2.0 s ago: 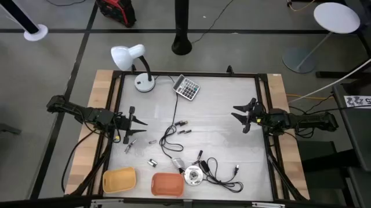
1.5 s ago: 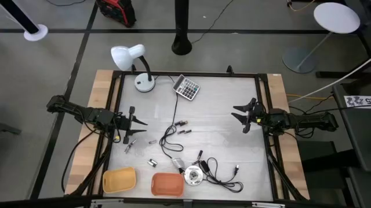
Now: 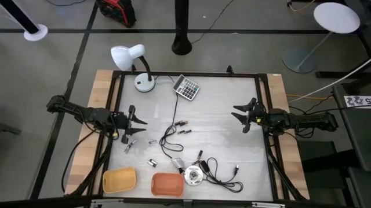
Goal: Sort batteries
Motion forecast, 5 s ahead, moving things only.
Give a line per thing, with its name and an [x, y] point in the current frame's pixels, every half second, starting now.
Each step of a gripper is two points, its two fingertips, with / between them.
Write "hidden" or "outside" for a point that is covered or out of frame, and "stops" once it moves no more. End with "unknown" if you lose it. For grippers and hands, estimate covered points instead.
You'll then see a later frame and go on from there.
silver battery: [133, 132] [133, 132] [133, 132] hidden hidden hidden hidden hidden hidden hidden [127, 169]
robot's left gripper: [147, 125]/[146, 129] [144, 113]/[143, 117] [146, 113]/[147, 117] [136, 128]/[138, 131] [130, 130]/[133, 133] [132, 131]/[134, 134] [132, 131]/[134, 134] [134, 133]/[134, 133] [137, 133]/[138, 134] [137, 148]/[137, 149] [125, 171]/[126, 172]

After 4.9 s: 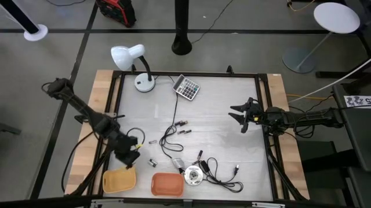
silver battery: [129, 167] [116, 179] hidden [114, 180] stops
robot's left gripper: [129, 167]/[130, 167] [117, 178]/[119, 178] [119, 180]/[122, 181] [139, 169]/[141, 170] [152, 153]/[153, 155] [157, 141]/[158, 143] [159, 136]/[160, 138] stops
robot's right gripper: [229, 113]/[230, 107] [228, 114]/[230, 108] [229, 113]/[230, 108] [217, 118]/[218, 111] [202, 131]/[201, 124] [204, 149]/[200, 143] [203, 154]/[198, 149] [201, 154]/[199, 152] [200, 153]/[199, 152] [192, 151]/[192, 150] [183, 163]/[183, 162]

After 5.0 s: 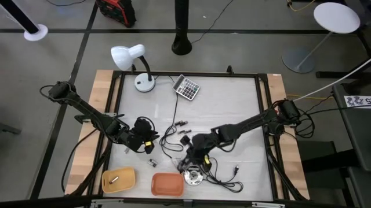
robot's left gripper: [158, 133]/[159, 136] [157, 133]/[159, 135] [157, 133]/[159, 135] [153, 133]/[154, 136] [149, 138]/[150, 140] [152, 141]/[152, 144] [152, 141]/[153, 142] [153, 142]/[154, 142] [154, 143]/[154, 143] [157, 146]/[157, 147] [159, 148]/[159, 148]
robot's right gripper: [183, 163]/[183, 162] [178, 182]/[177, 181] [177, 180]/[175, 177] [175, 177]/[172, 172] [179, 162]/[176, 157] [185, 144]/[182, 139] [188, 134]/[186, 128] [188, 132]/[187, 126] [188, 134]/[187, 129] [188, 133]/[188, 133] [187, 133]/[187, 133]

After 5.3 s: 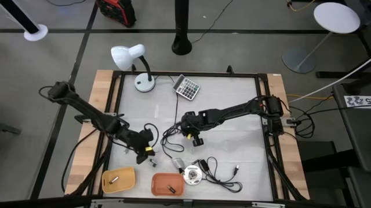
robot's left gripper: [154, 154]/[154, 155] [138, 170]/[139, 170] [122, 185]/[122, 185] [122, 182]/[123, 183] [121, 179]/[123, 180] [121, 179]/[123, 180] [122, 178]/[124, 179] [127, 175]/[129, 176] [130, 171]/[132, 172] [138, 162]/[140, 163] [143, 147]/[145, 149]
robot's right gripper: [187, 133]/[187, 132] [187, 133]/[187, 132] [187, 133]/[187, 132] [188, 135]/[187, 130] [188, 136]/[187, 131] [188, 136]/[187, 131] [188, 135]/[188, 133] [188, 134]/[188, 133] [185, 134]/[185, 133] [179, 154]/[179, 153] [177, 175]/[177, 174]

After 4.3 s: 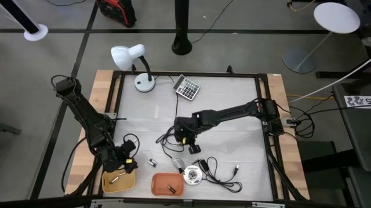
robot's left gripper: [136, 165]/[137, 167] [141, 153]/[142, 155] [145, 141]/[147, 143] [145, 140]/[146, 142] [133, 139]/[135, 141] [134, 138]/[136, 140] [133, 141]/[135, 143] [133, 140]/[134, 142] [134, 142]/[135, 143] [139, 151]/[140, 152] [140, 162]/[141, 162]
robot's right gripper: [182, 145]/[182, 144] [176, 170]/[175, 169] [177, 179]/[177, 178] [177, 177]/[175, 173] [175, 171]/[173, 167] [177, 173]/[174, 169] [179, 167]/[176, 162] [192, 147]/[189, 142] [187, 129]/[185, 124] [184, 125]/[183, 120] [184, 125]/[183, 120]

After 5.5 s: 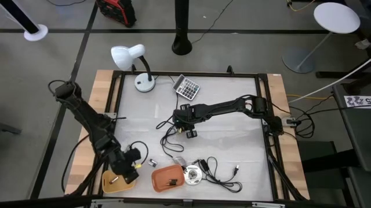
robot's left gripper: [134, 177]/[134, 178] [122, 183]/[123, 184] [121, 180]/[123, 181] [125, 178]/[127, 180] [134, 172]/[136, 173] [135, 162]/[137, 163] [133, 153]/[135, 154] stops
robot's right gripper: [185, 125]/[184, 121] [185, 126]/[184, 121] [185, 127]/[184, 122] [185, 125]/[185, 125] [186, 126]/[186, 125] [184, 134]/[183, 133] [180, 142]/[179, 142] [178, 144]/[178, 143] [178, 141]/[177, 140] [178, 134]/[176, 129] [181, 132]/[180, 128]

